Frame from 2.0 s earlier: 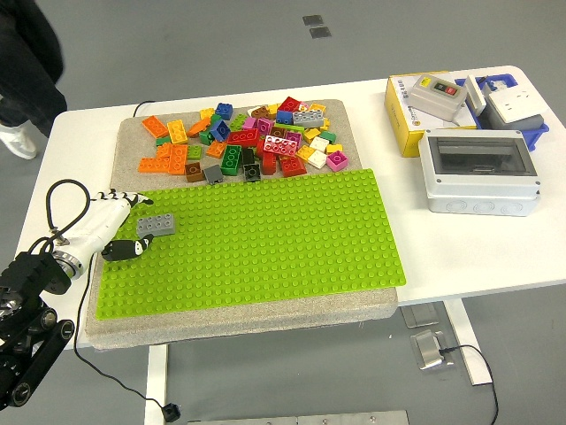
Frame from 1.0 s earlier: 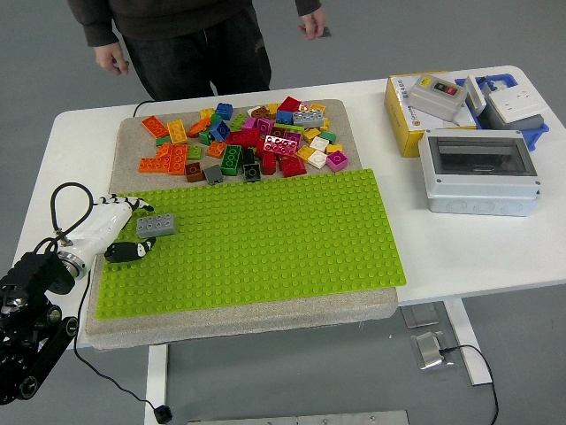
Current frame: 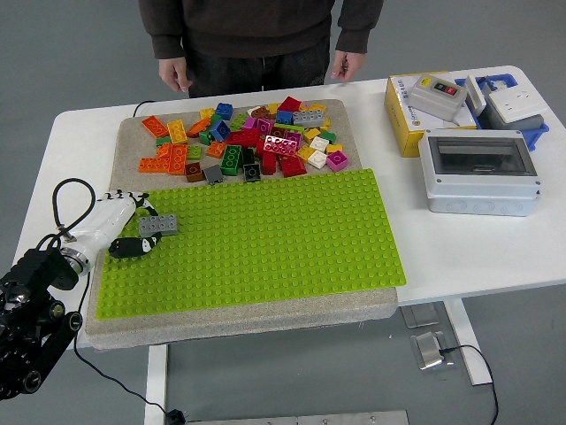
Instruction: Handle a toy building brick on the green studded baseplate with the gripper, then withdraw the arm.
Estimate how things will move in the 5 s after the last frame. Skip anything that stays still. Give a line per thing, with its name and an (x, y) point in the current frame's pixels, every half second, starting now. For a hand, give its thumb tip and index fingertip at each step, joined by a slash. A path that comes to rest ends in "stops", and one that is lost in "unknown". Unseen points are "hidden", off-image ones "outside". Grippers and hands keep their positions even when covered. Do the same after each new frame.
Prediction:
gray 2x4 building brick: (158, 226) (179, 222) (215, 223) (238, 232) (246, 235) (244, 231) (233, 233) (233, 235) (231, 232) stops
white and black robot hand: (160, 234)/(157, 216) (181, 231)/(180, 212) (218, 231)/(217, 212) (240, 240)/(240, 221) (248, 243)/(248, 223) (245, 239)/(245, 220) (234, 241)/(233, 222) (233, 243)/(233, 224) (232, 240)/(231, 221) (228, 241)/(226, 222) (227, 242)/(226, 224)
human hand on the left: (185, 89)/(176, 89) (177, 101)/(169, 98) (178, 104)/(169, 100) (180, 104)/(170, 100) (180, 104)/(171, 100) (180, 104)/(171, 100) (180, 104)/(171, 100) (180, 105)/(172, 102) (181, 106)/(172, 102) (181, 107)/(173, 104) (174, 130)/(163, 142)
human hand on the right: (334, 77)/(344, 80) (336, 87)/(372, 91) (335, 89)/(378, 94) stops

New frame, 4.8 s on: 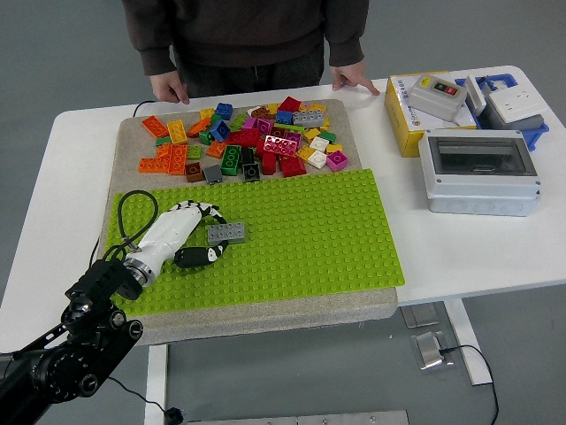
white and black robot hand: (226, 242)/(225, 223) (229, 243)/(227, 225) (228, 243)/(226, 225) (226, 243)/(225, 225) (225, 241)/(226, 220) (223, 242)/(224, 219) (219, 234)/(220, 209) (228, 219)/(220, 203) (231, 212)/(223, 214) (233, 219)/(226, 223) (233, 223)/(225, 226)
human hand on the left: (187, 103)/(176, 101) (155, 170)/(143, 203) stops

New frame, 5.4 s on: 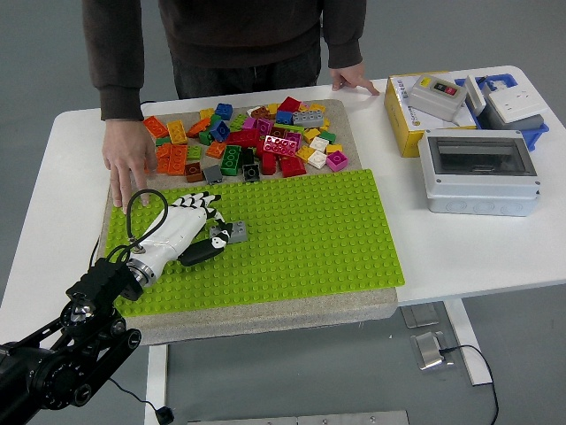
white and black robot hand: (231, 225)/(224, 228) (232, 227)/(225, 231) (225, 220)/(219, 223) (202, 198)/(203, 201) (183, 204)/(181, 201) (168, 206)/(161, 194) (162, 211)/(153, 194) (165, 225)/(161, 208) (164, 220)/(165, 204) (172, 211)/(172, 203) (177, 214)/(178, 207)
human hand on the left: (153, 174)/(145, 204) (153, 174)/(145, 204) (153, 173)/(145, 203) (149, 161)/(136, 187) (137, 101)/(128, 117) (133, 65)/(130, 75) outside outside outside outside outside

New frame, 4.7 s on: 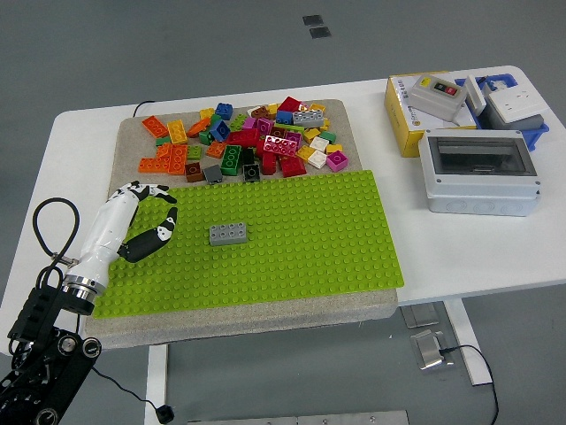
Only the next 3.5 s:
white and black robot hand: (175, 208)/(175, 201) (179, 218)/(180, 212) (177, 218)/(172, 202) (177, 220)/(165, 194) (179, 217)/(172, 187) (180, 218)/(175, 191) (183, 221)/(175, 196) (184, 223)/(175, 198)

